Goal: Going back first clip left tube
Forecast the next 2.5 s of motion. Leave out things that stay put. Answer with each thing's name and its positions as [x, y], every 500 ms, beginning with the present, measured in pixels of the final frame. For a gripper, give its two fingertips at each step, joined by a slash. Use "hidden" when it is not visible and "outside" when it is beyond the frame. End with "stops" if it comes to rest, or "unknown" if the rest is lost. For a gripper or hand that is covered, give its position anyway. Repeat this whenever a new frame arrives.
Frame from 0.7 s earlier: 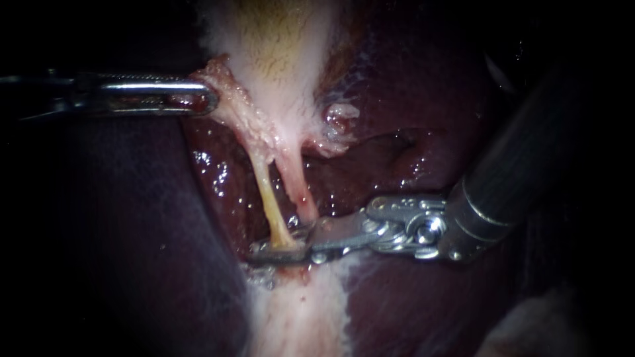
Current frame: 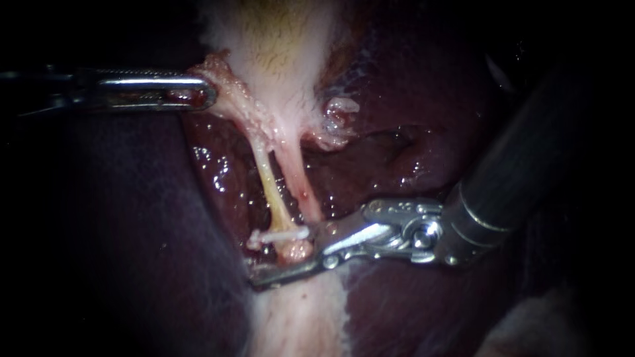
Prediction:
gallbladder with two tubes: [279, 100] [278, 99] [278, 100] [280, 102] [287, 106] [293, 109]
left gripper: [212, 85]/[211, 103] [212, 87]/[211, 104] [212, 88]/[211, 106] [215, 93]/[215, 110] [237, 108]/[236, 125] [260, 120]/[258, 137]
right gripper: [266, 238]/[251, 283] [284, 205]/[270, 260] [327, 182]/[327, 240] [379, 173]/[380, 234] [390, 166]/[390, 226] [390, 166]/[390, 226]

